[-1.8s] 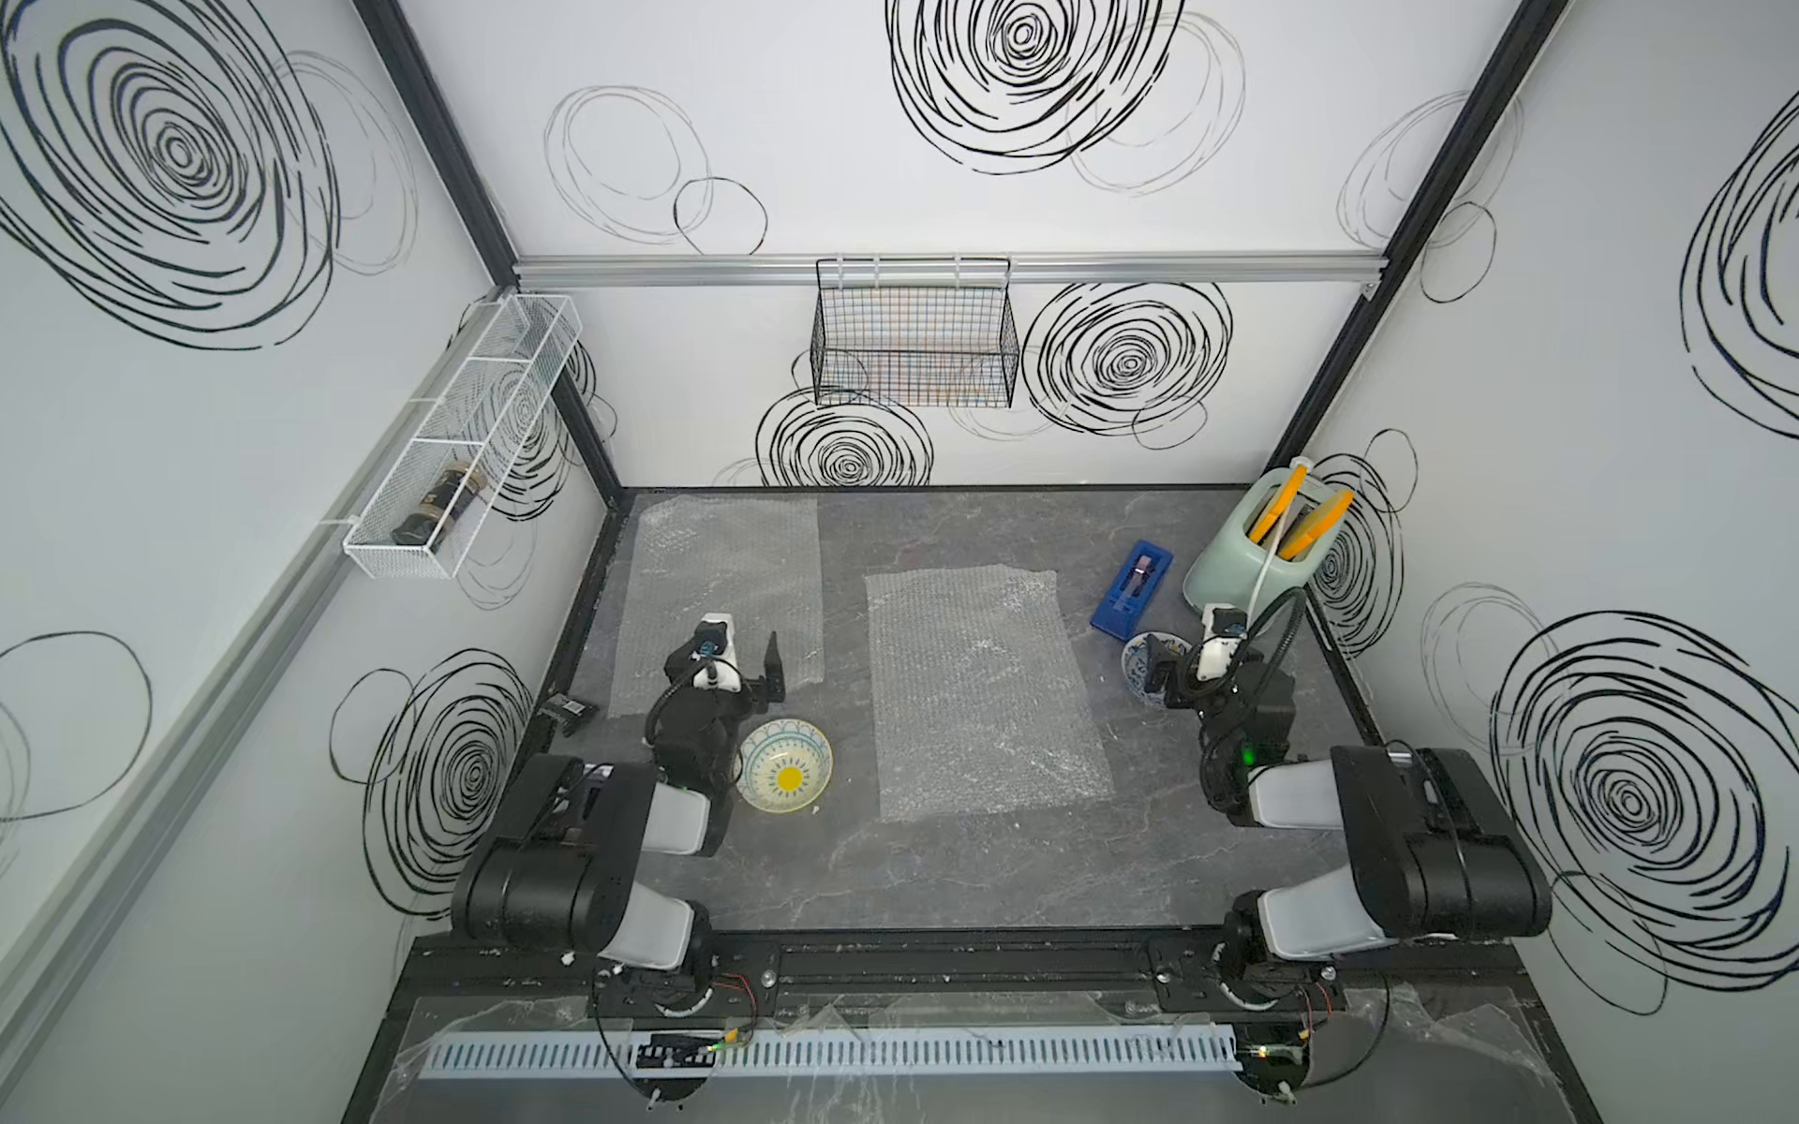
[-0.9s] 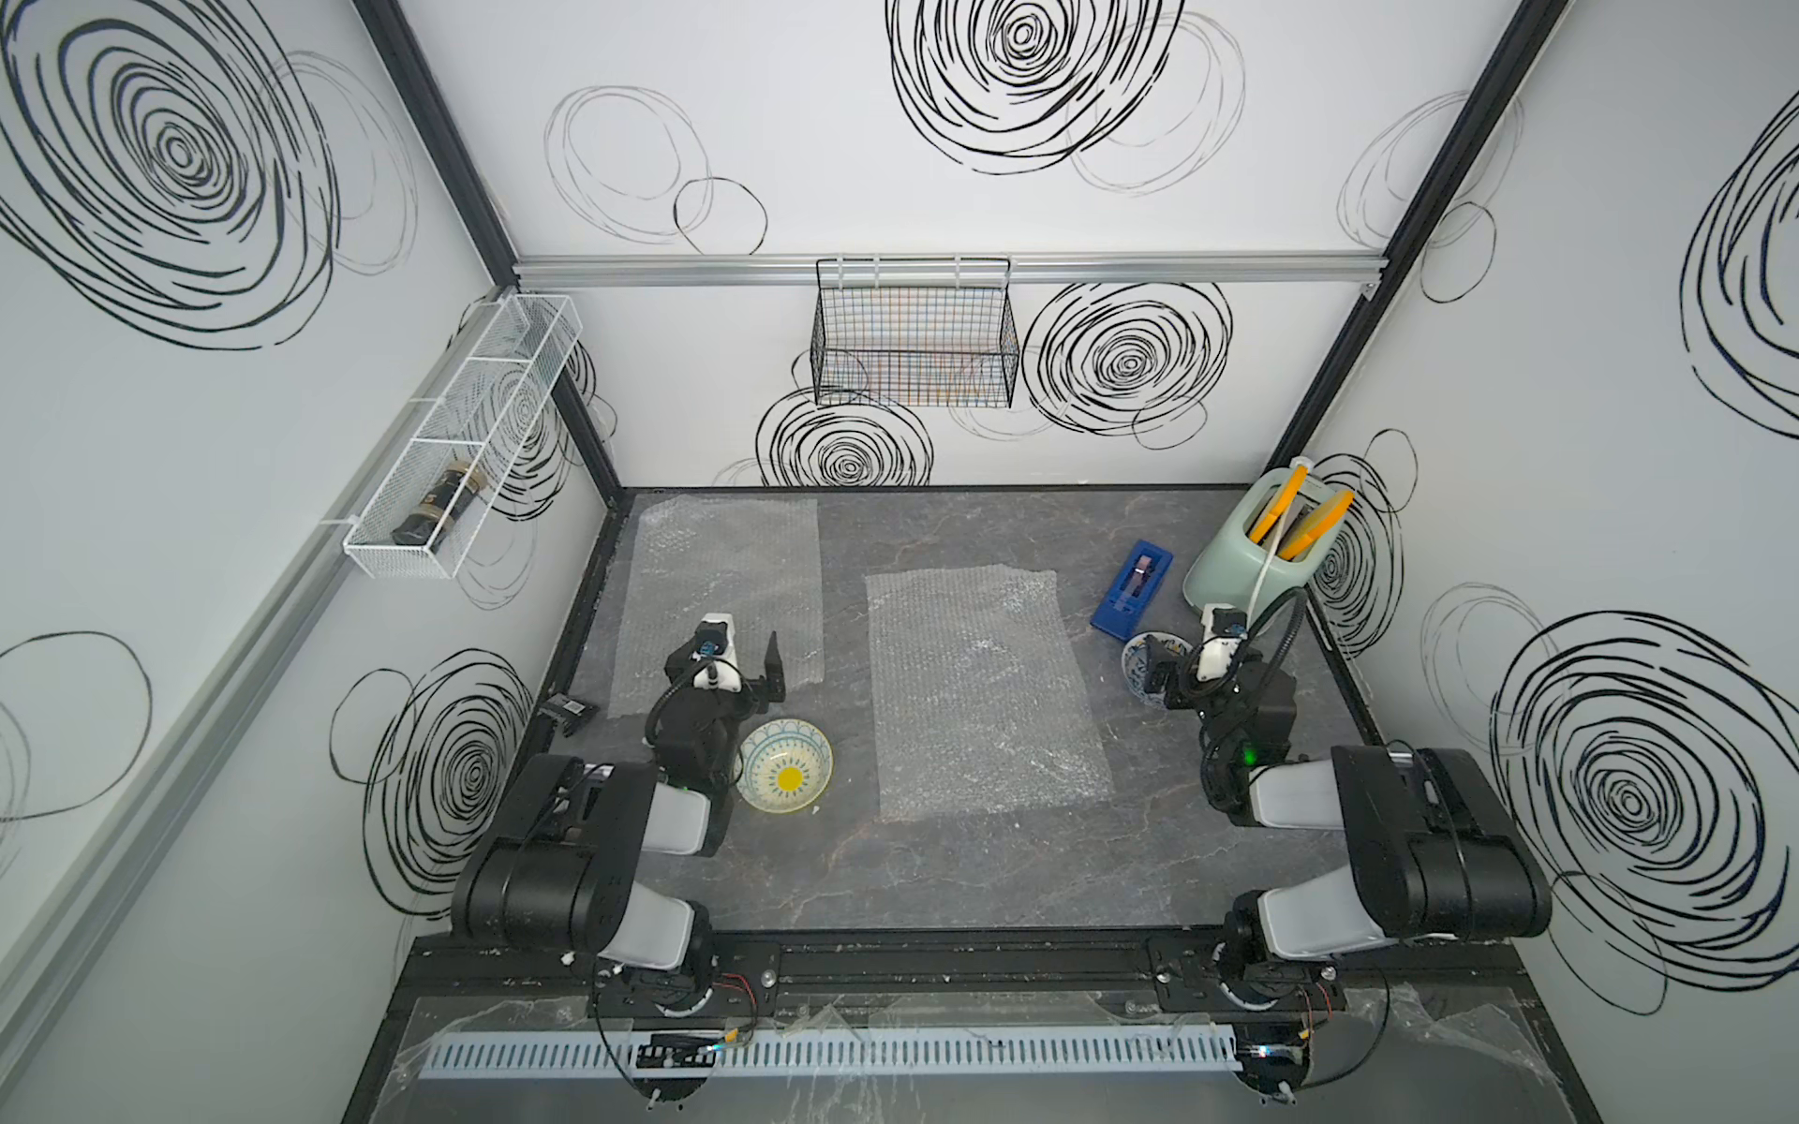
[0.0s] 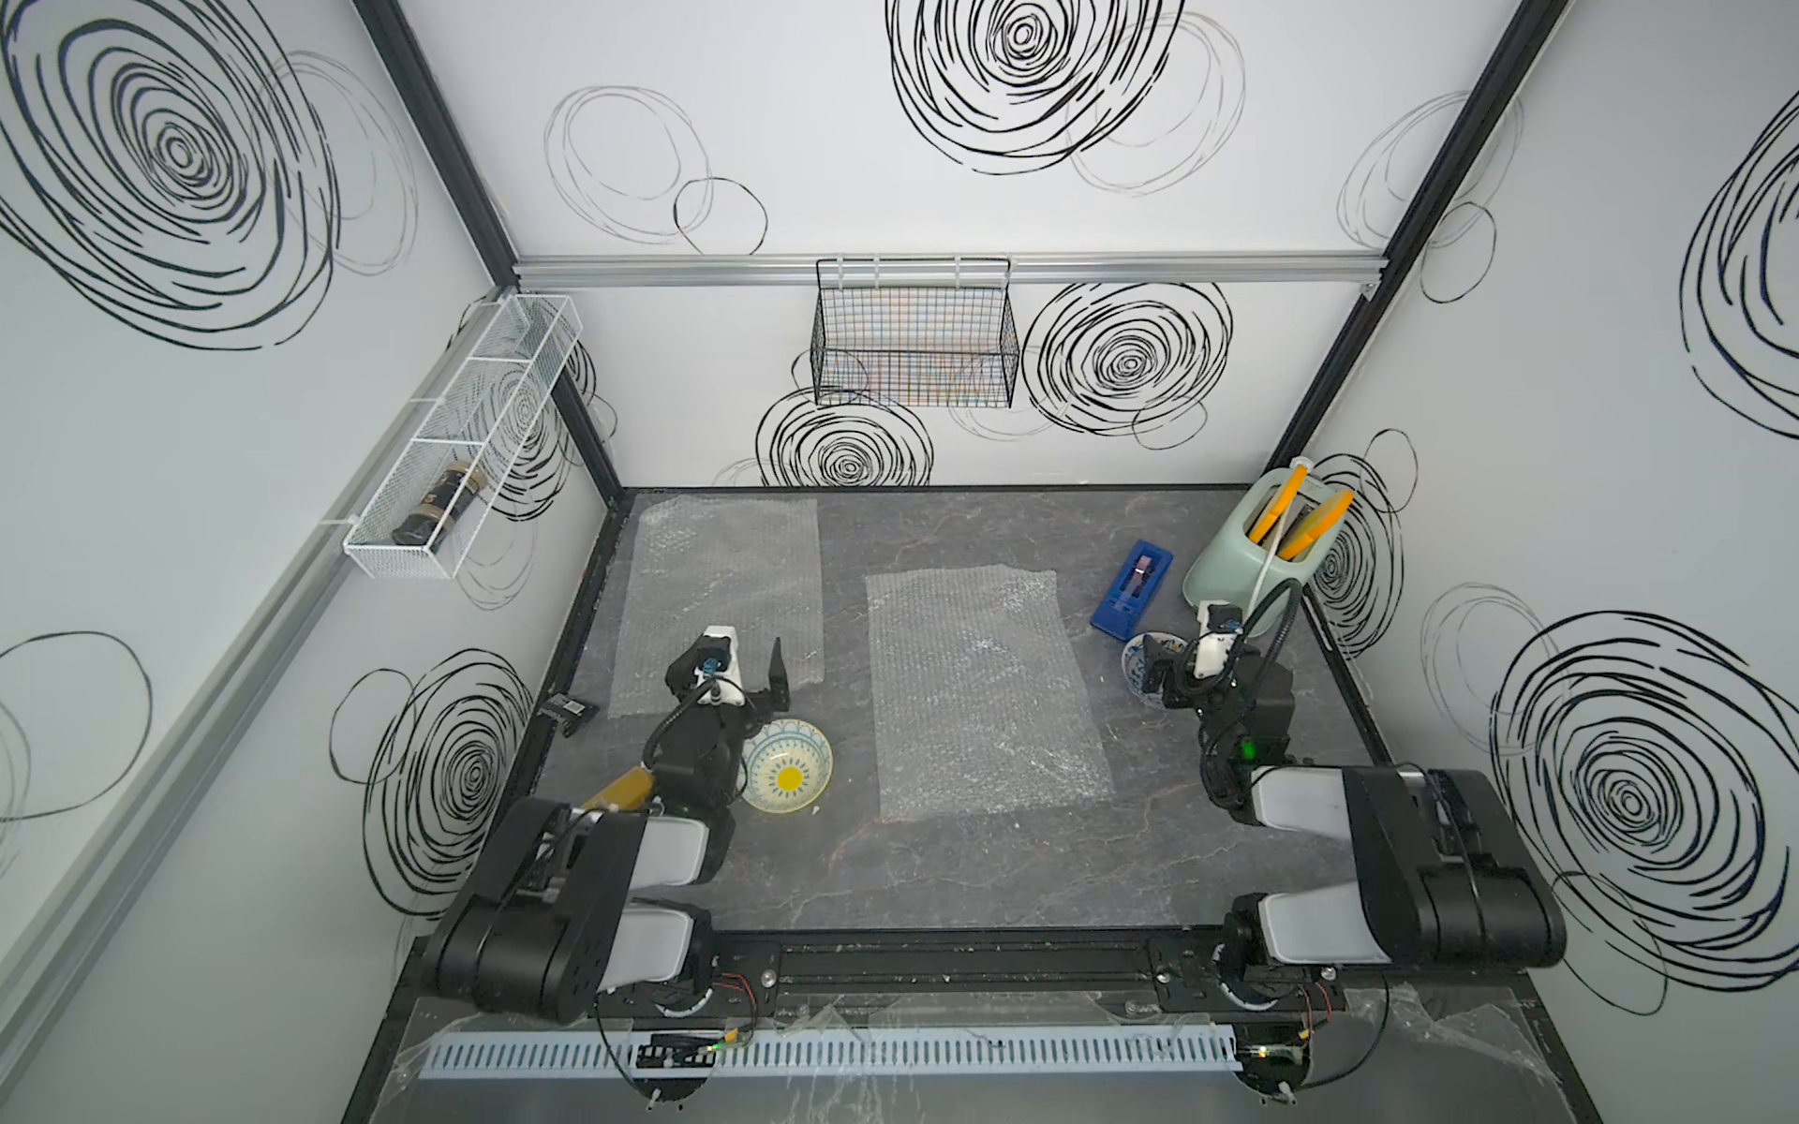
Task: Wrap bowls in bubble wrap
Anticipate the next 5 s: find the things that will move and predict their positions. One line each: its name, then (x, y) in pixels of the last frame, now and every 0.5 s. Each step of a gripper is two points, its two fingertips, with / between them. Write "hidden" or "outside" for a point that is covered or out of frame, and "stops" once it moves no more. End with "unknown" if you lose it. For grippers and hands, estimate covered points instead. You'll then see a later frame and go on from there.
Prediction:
yellow-centred patterned bowl: (784, 764) (784, 764) (784, 764) (784, 764) (784, 764) (784, 764) (786, 767) (794, 772) (933, 676) (965, 686) (966, 704)
clear bubble wrap sheet: (981, 694) (981, 694) (979, 697) (977, 701) (973, 724) (970, 753) stops
robot's left gripper: (704, 638)/(776, 641) (693, 625)/(758, 610) (757, 634)/(816, 616) (758, 669)/(818, 652) (762, 674)/(822, 659) (746, 684)/(808, 666) (706, 691)/(773, 666) stops
robot's right gripper: (1145, 637)/(1212, 635) (1182, 582)/(1239, 601) (1001, 651)/(1043, 640) (961, 707)/(993, 700) (942, 782)/(973, 768) (908, 733)/(941, 715) (814, 751)/(840, 738) (817, 757)/(822, 755) (962, 650)/(967, 650) (989, 690)/(993, 690) (992, 701)/(1000, 700)

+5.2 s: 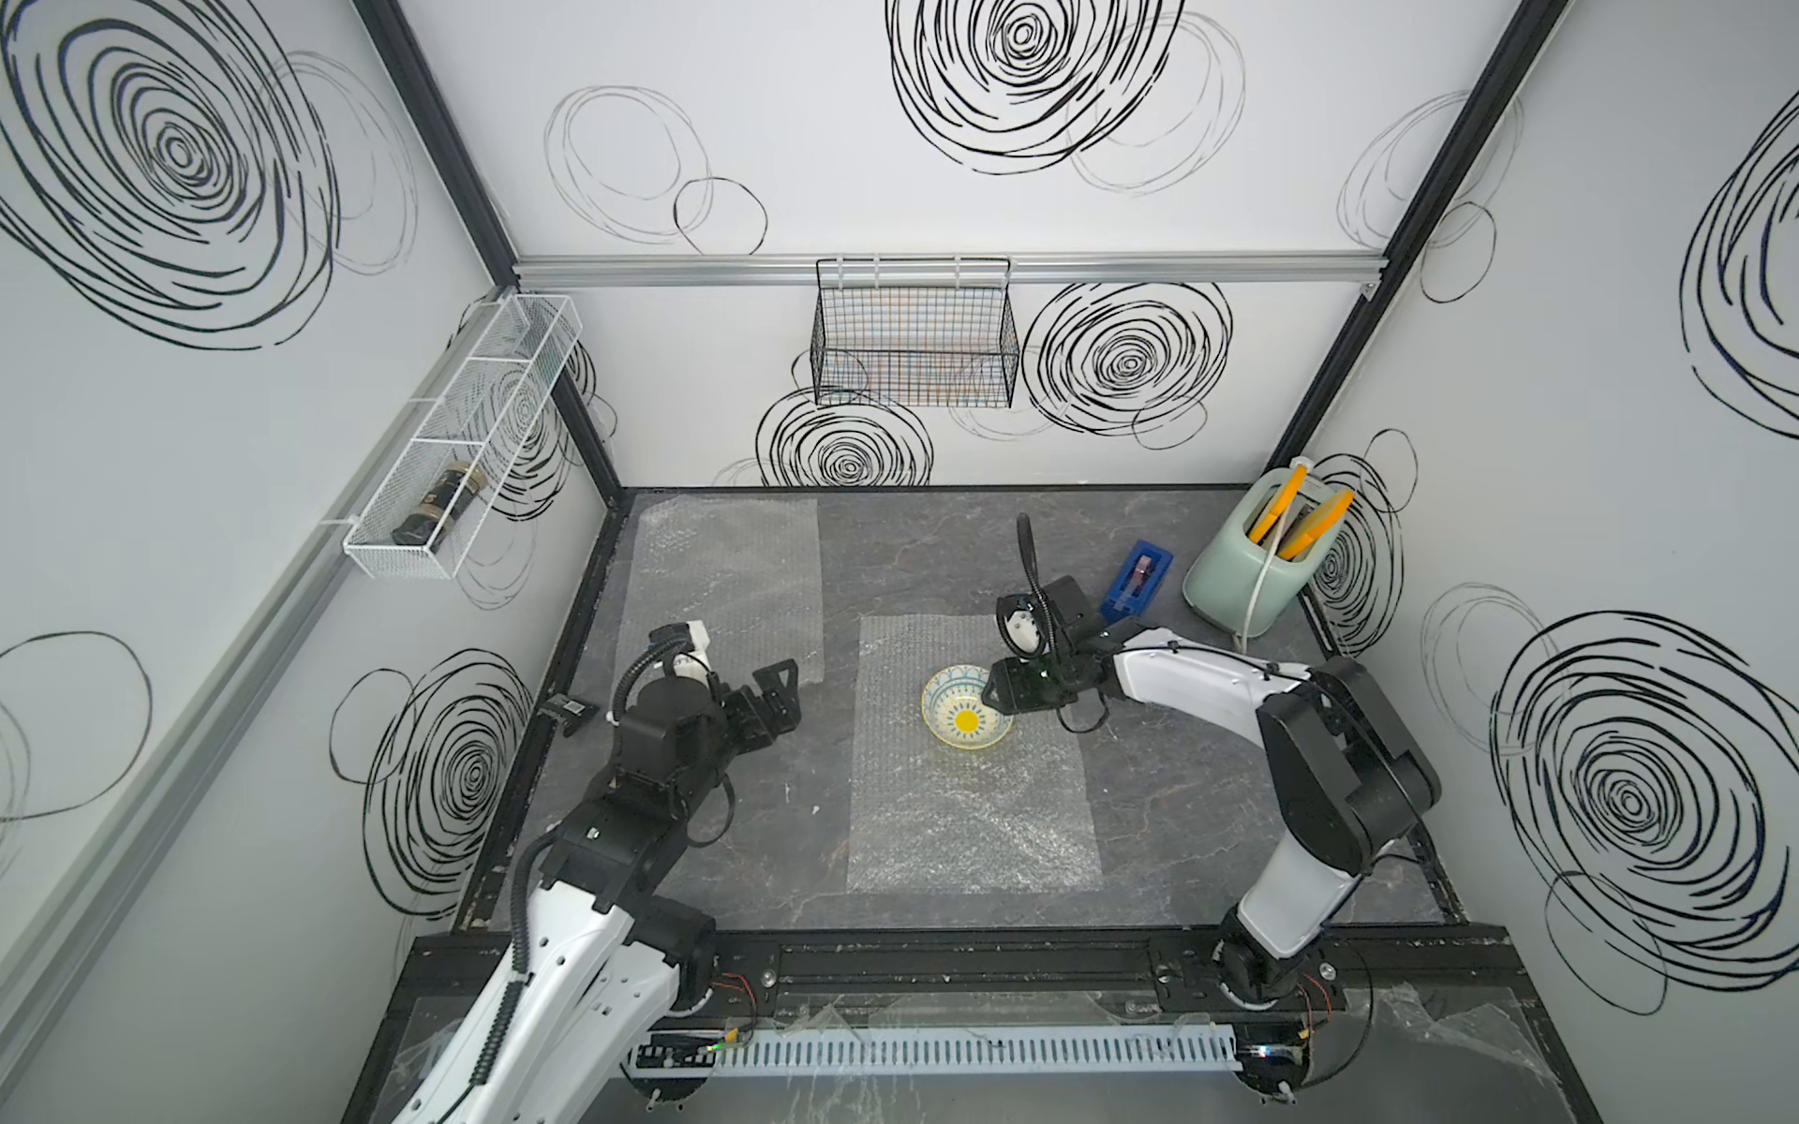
clear bubble wrap sheet: (970, 753) (970, 753) (970, 753) (971, 752) (975, 750) (1003, 778) stops
robot's left gripper: (729, 688)/(793, 665) (820, 641)/(873, 621) (852, 628)/(896, 613) (879, 626)/(899, 620) (910, 614)/(912, 614) (976, 679)/(978, 680) (977, 711)/(981, 712) (963, 713)/(991, 727) (884, 693)/(943, 699) (905, 733)/(959, 740) (908, 708)/(955, 718)
robot's right gripper: (982, 699)/(1010, 696) (1024, 666)/(1057, 663) (1039, 686)/(1071, 685) (1043, 682)/(1074, 682) (1048, 677)/(1078, 679) (1041, 674)/(1068, 678) (984, 673)/(1003, 672) (971, 697)/(978, 697) (971, 702)/(978, 702) (972, 700)/(981, 699) (1046, 612)/(1070, 619)

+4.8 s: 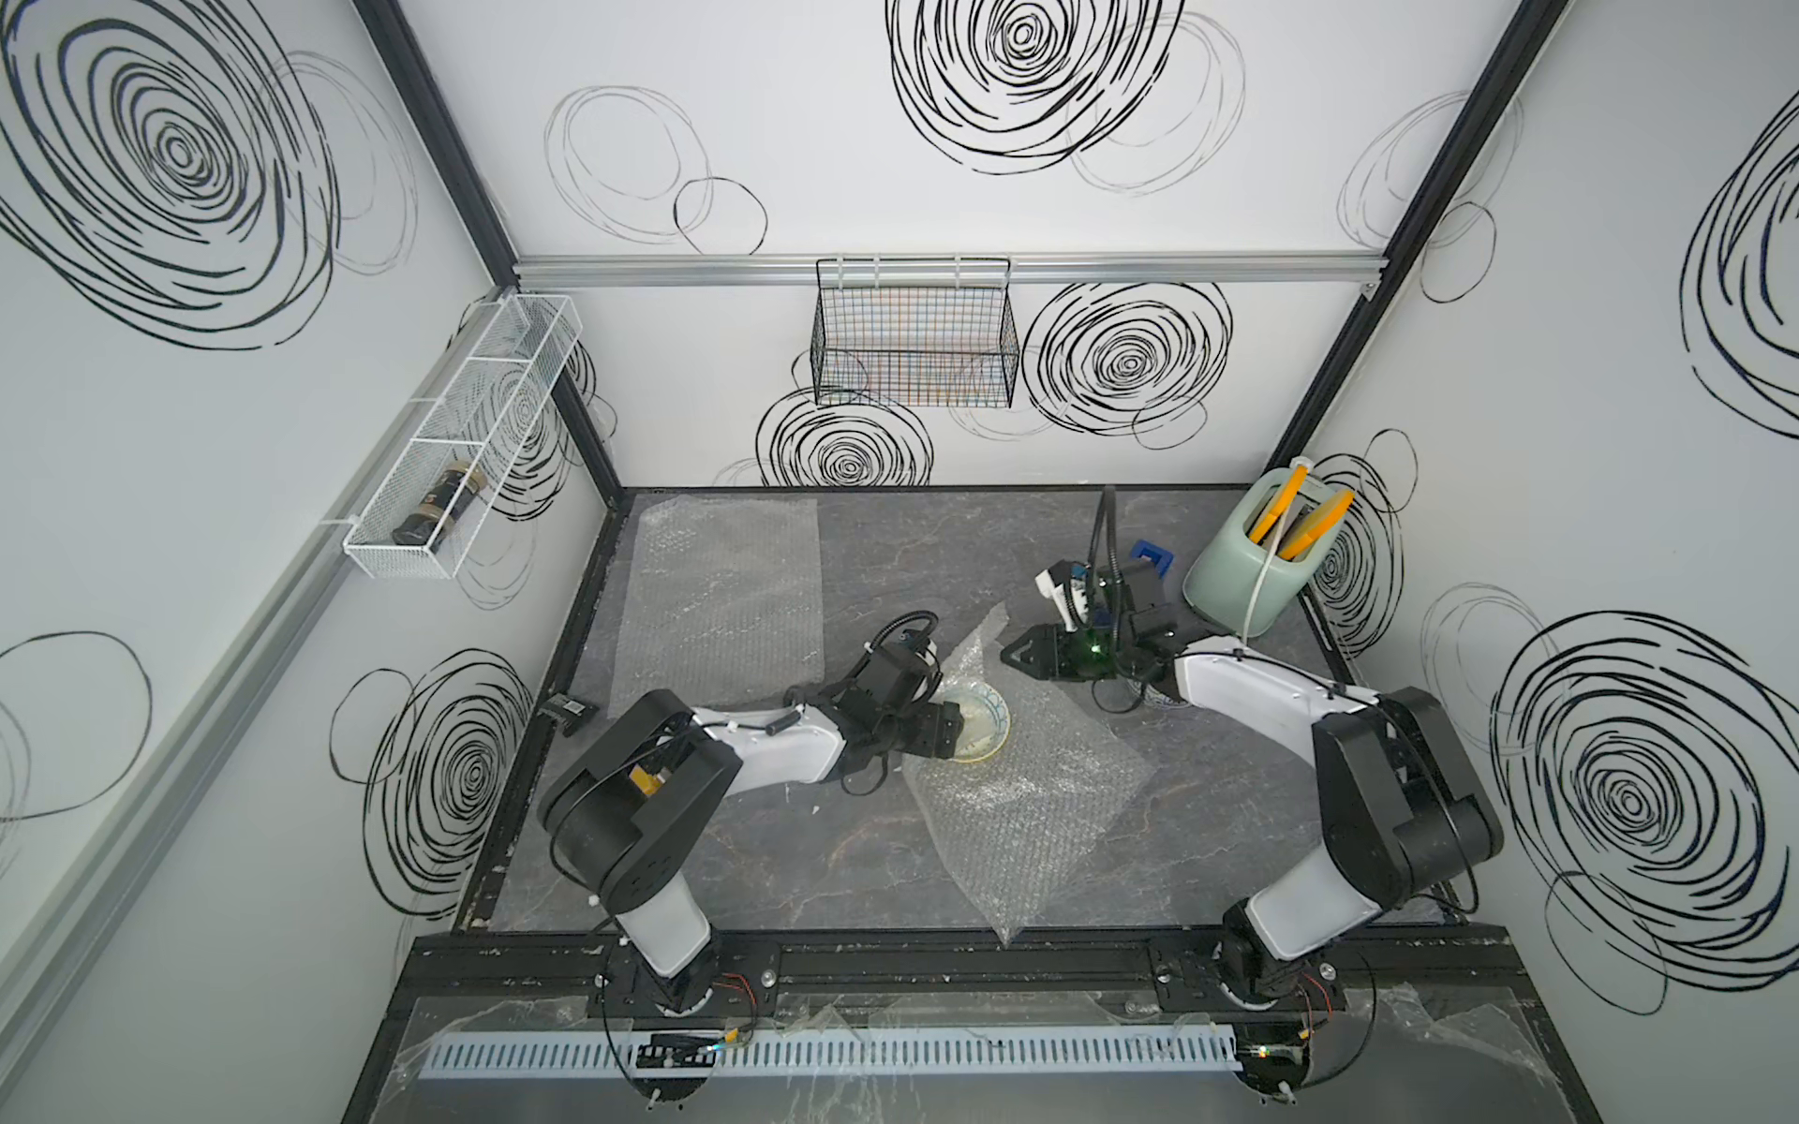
clear bubble wrap sheet: (1015, 776) (1003, 776) (988, 760) (987, 759) (987, 759) (985, 766) (977, 777) stops
robot's left gripper: (908, 713)/(961, 723) (906, 698)/(946, 710) (895, 675)/(933, 688) (900, 676)/(936, 690) (901, 677)/(937, 692) (903, 678)/(937, 692) (906, 685)/(936, 696) (906, 693)/(939, 703) (893, 697)/(941, 699) (908, 695)/(951, 694) (911, 694)/(953, 695)
robot's right gripper: (1002, 656)/(1022, 658) (1026, 616)/(1052, 618) (1020, 647)/(1052, 624) (1015, 619)/(1039, 600) (1013, 618)/(1024, 607) (1008, 636)/(1009, 635) (949, 671)/(950, 670) (936, 709)/(937, 709) stops

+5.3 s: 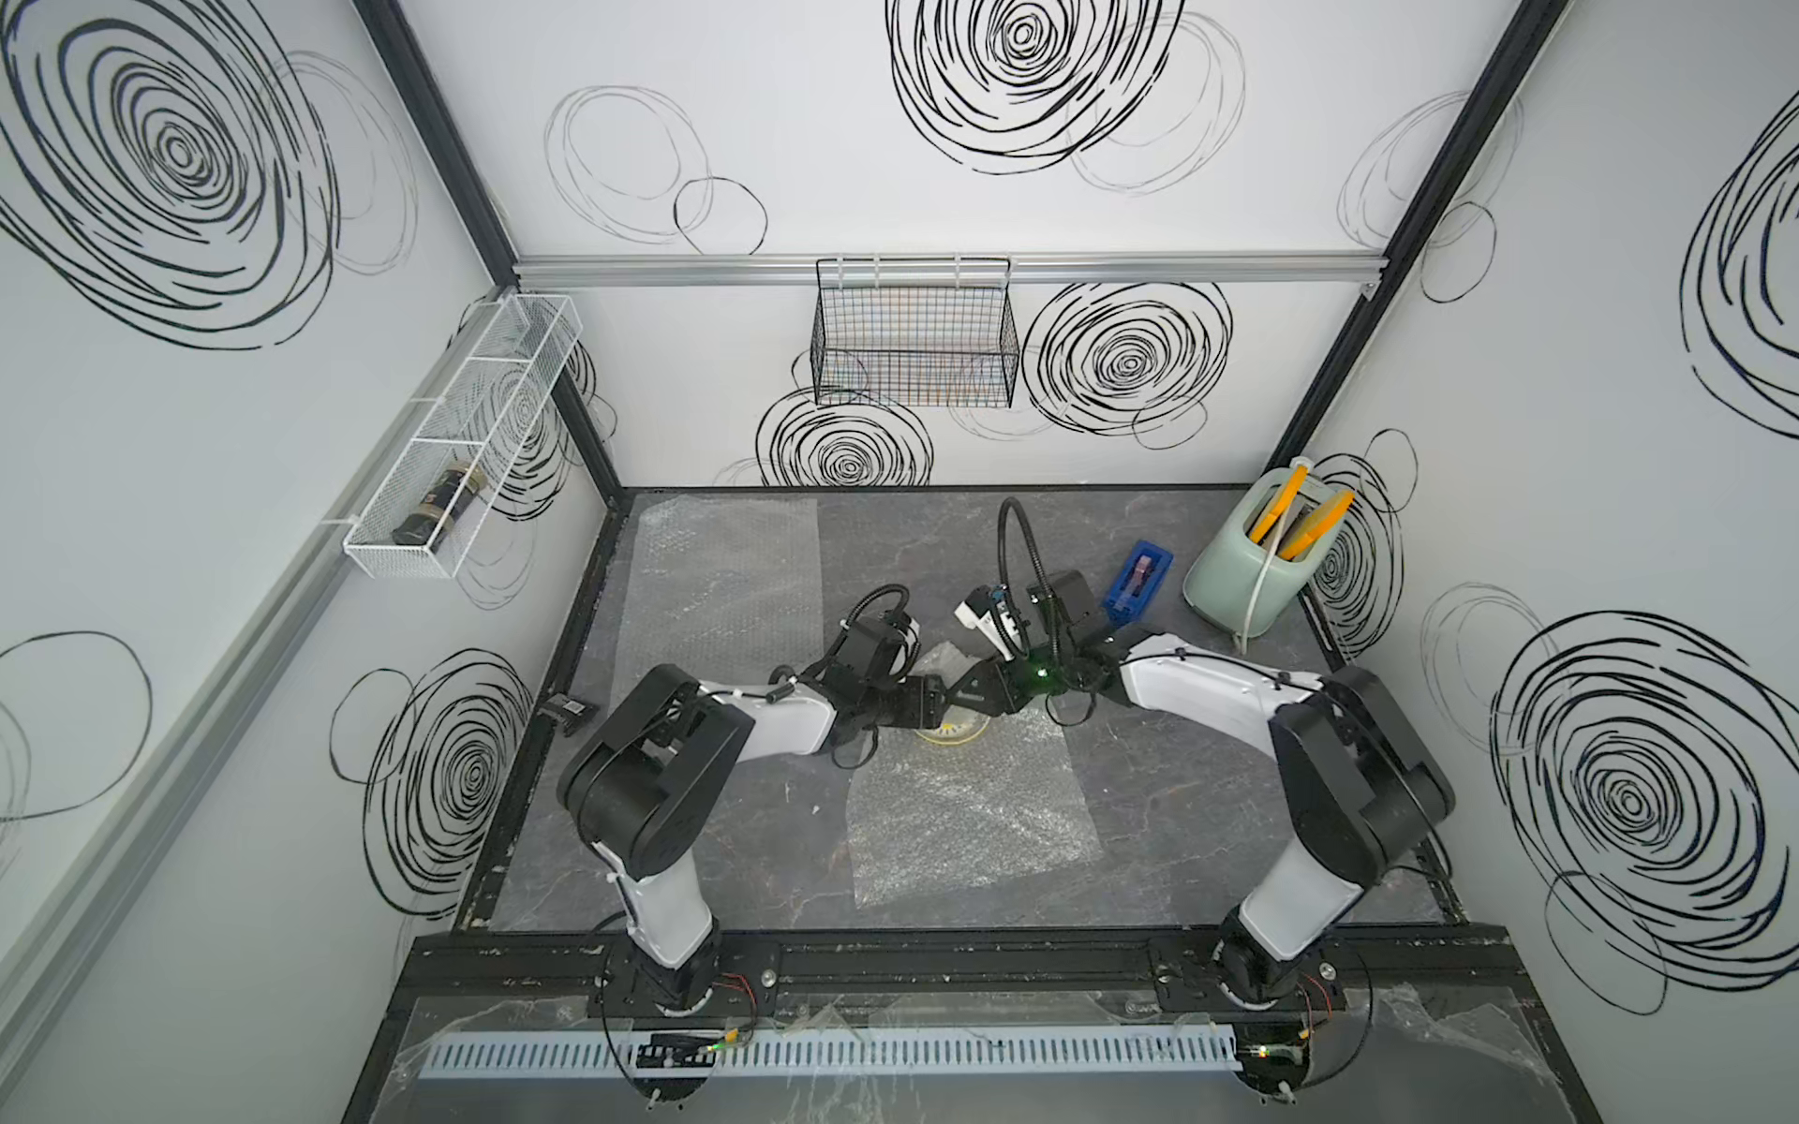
clear bubble wrap sheet: (970, 781) (970, 781) (970, 781) (970, 781) (970, 781) (970, 781) (956, 790) (938, 801) (933, 804) (931, 800) (926, 770)
robot's right gripper: (948, 697)/(963, 687) (1010, 654)/(1044, 647) (1019, 718)/(1056, 704) (1000, 708)/(1030, 682) (1014, 714)/(1039, 682) (1000, 689)/(1009, 674) (999, 724)/(1000, 721) (988, 758)/(999, 739) (1004, 789)/(1037, 773) (1001, 883)/(1035, 871) (992, 801)/(998, 801)

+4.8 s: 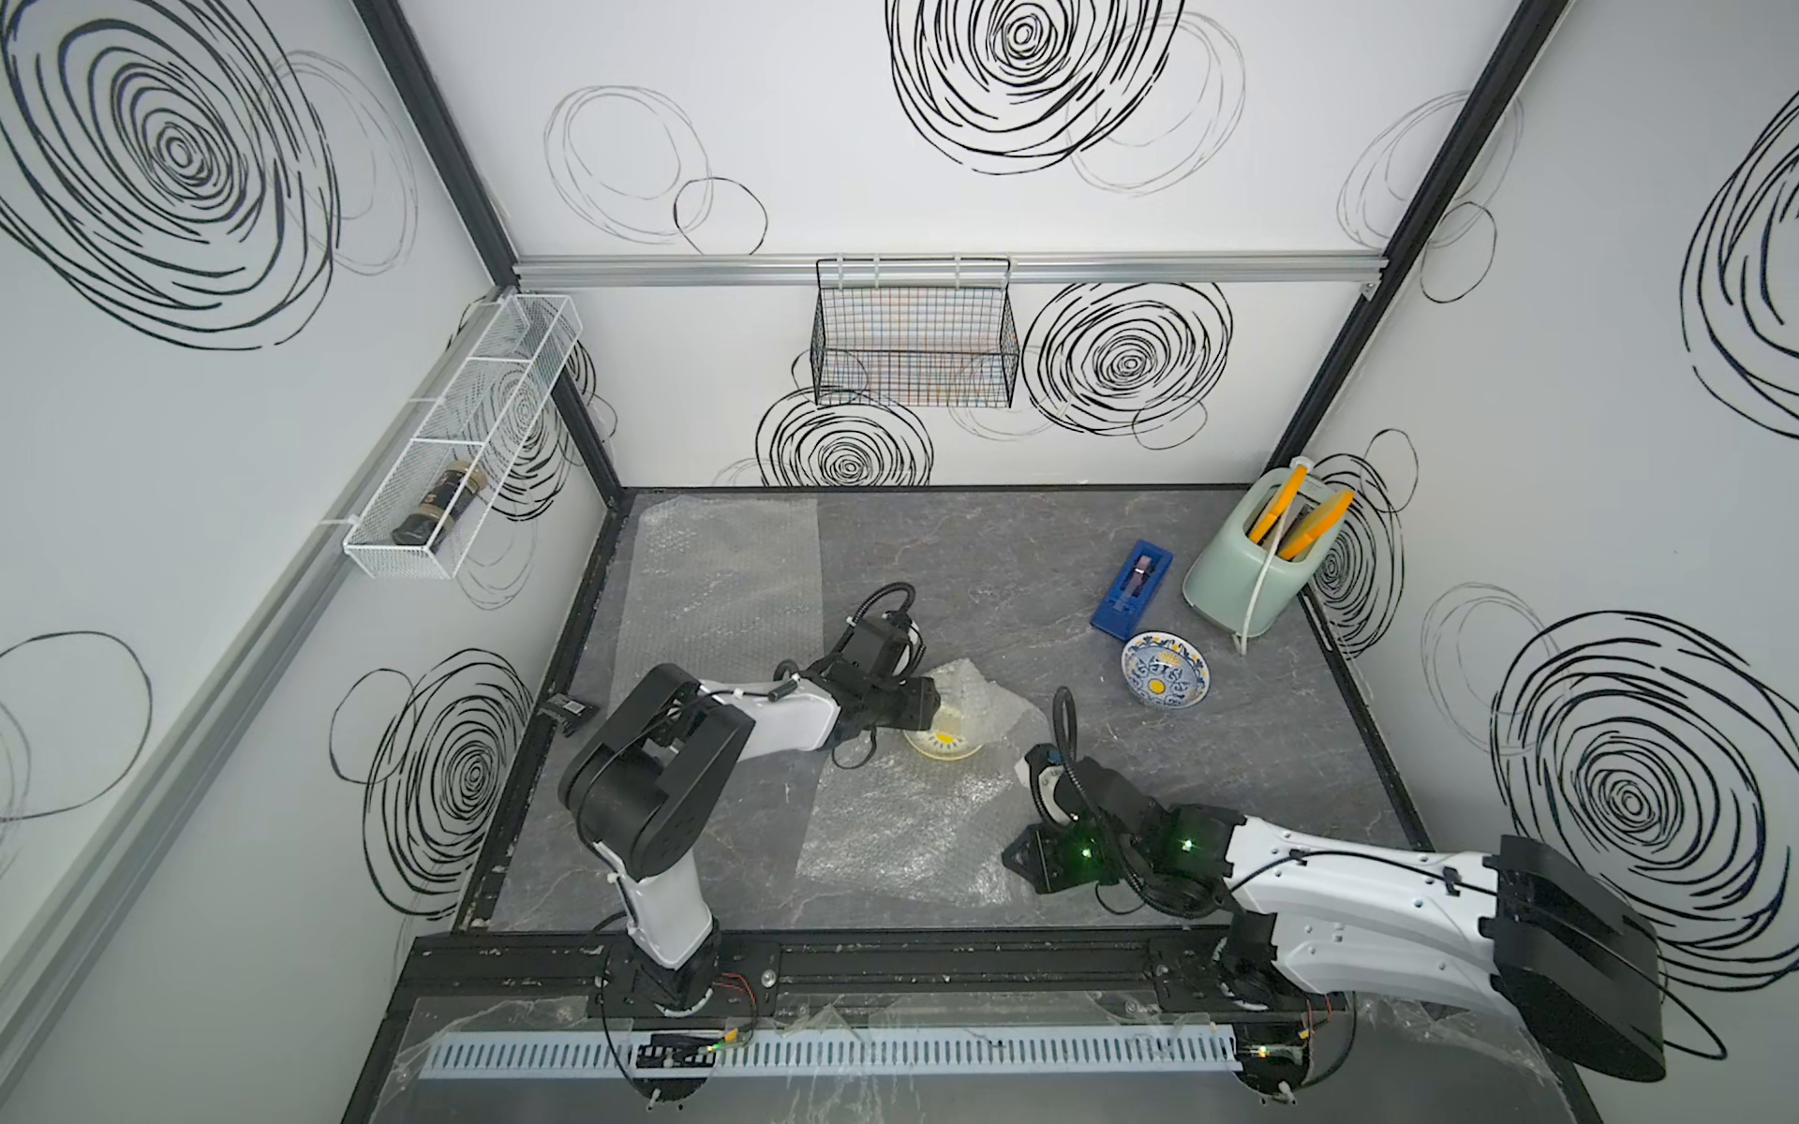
clear bubble wrap sheet: (928, 795) (924, 738) stops
robot's left gripper: (904, 698)/(938, 702) (908, 704)/(941, 708) (909, 708)/(941, 713) (892, 696)/(944, 701) (895, 701)/(950, 704) (886, 729)/(935, 732) (884, 730)/(931, 733) (885, 729)/(932, 732) (851, 706)/(915, 706) (829, 796)/(881, 785) (858, 810)/(895, 796)
robot's right gripper: (1004, 858)/(1012, 856) (976, 712)/(983, 713) (947, 710)/(959, 711) (944, 720)/(959, 720) (936, 721)/(953, 721) (934, 721)/(957, 719) (954, 677)/(977, 675) (940, 716)/(948, 715) stops

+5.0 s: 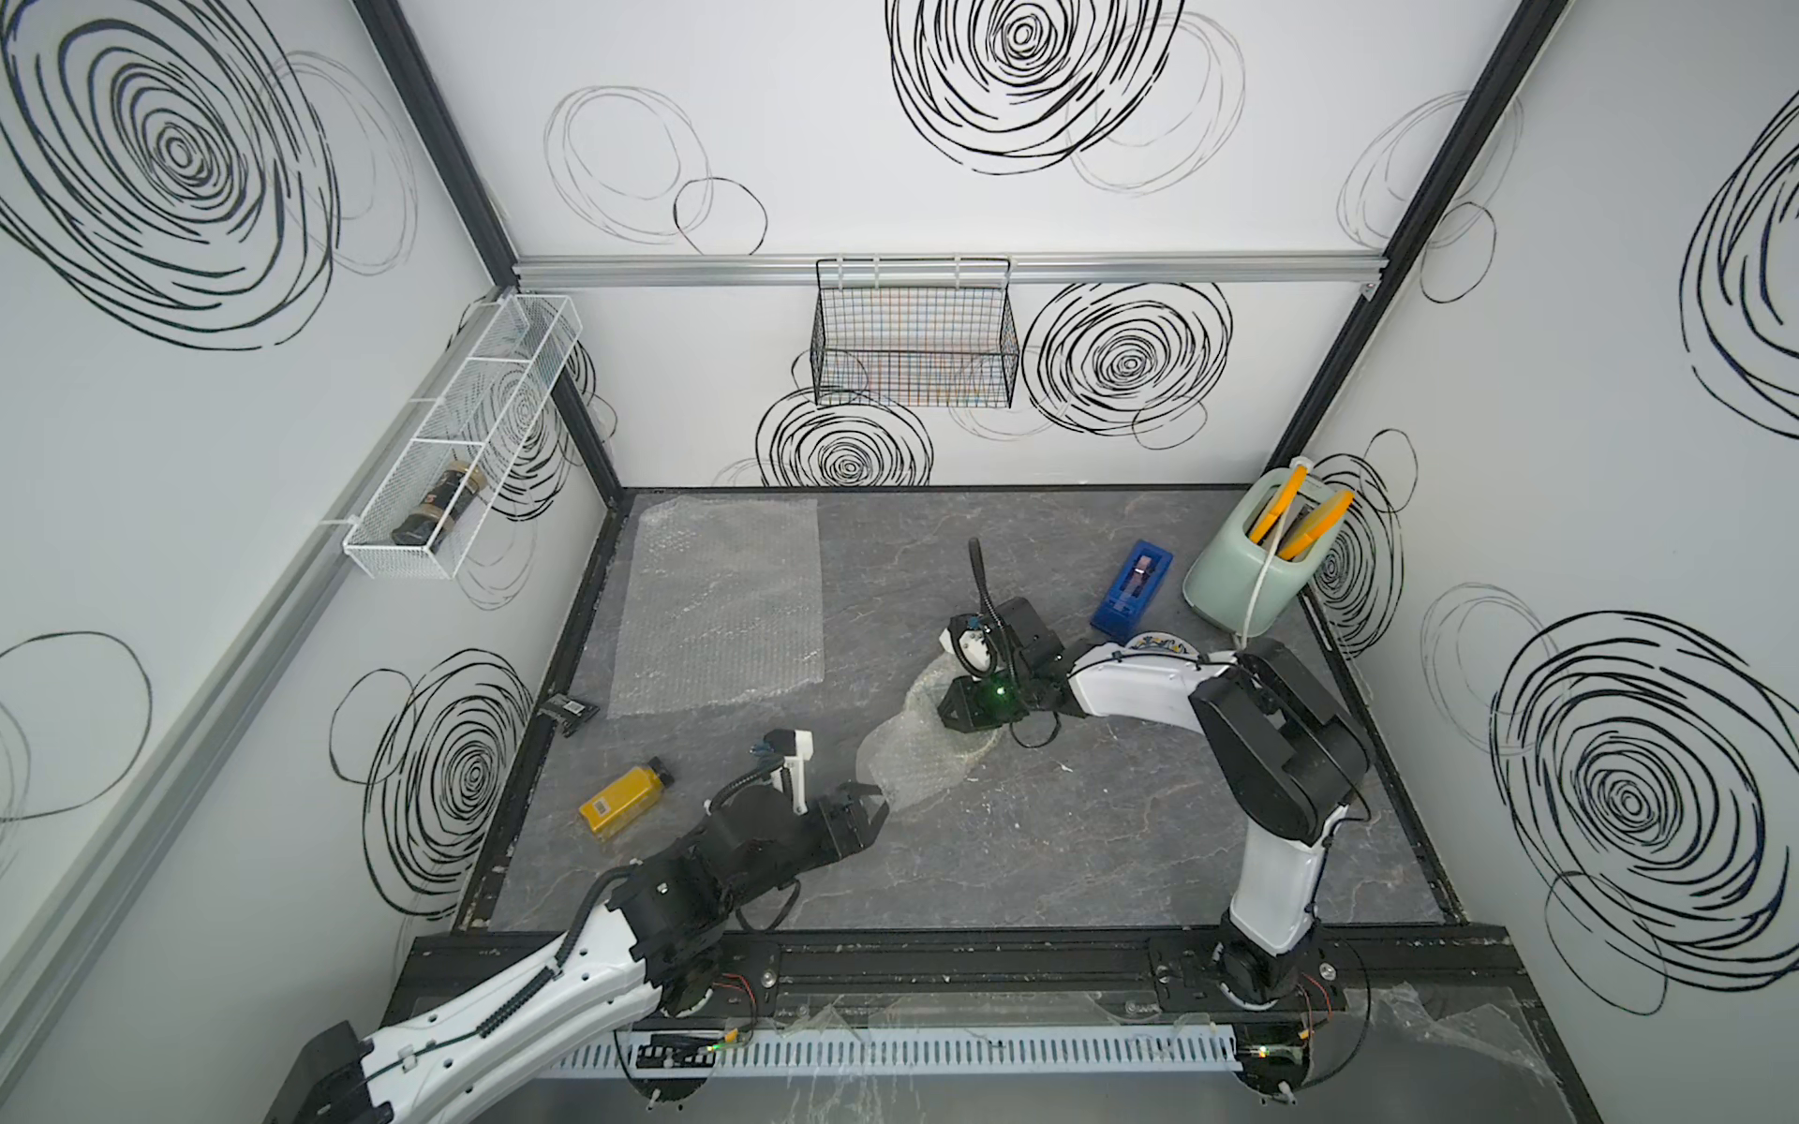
clear bubble wrap sheet: (925, 733) (925, 733) (925, 733) (925, 733) (925, 731) (925, 731) (927, 729) (943, 720) (956, 717) stops
robot's left gripper: (853, 809)/(894, 793) (839, 794)/(883, 776) (854, 797)/(904, 779) (900, 752)/(915, 748) (911, 711)/(935, 707) (846, 780)/(899, 765) (880, 771)/(892, 767) (919, 723)/(920, 723) (935, 708)/(937, 708) stops
robot's right gripper: (937, 718)/(945, 717) (937, 718)/(945, 717) (937, 719)/(945, 717) (937, 719)/(945, 718) (935, 720)/(944, 719) (935, 720)/(944, 719) (935, 720)/(944, 719) (934, 720)/(943, 719) (931, 720)/(941, 719) (941, 710)/(961, 707) (952, 683)/(982, 675)

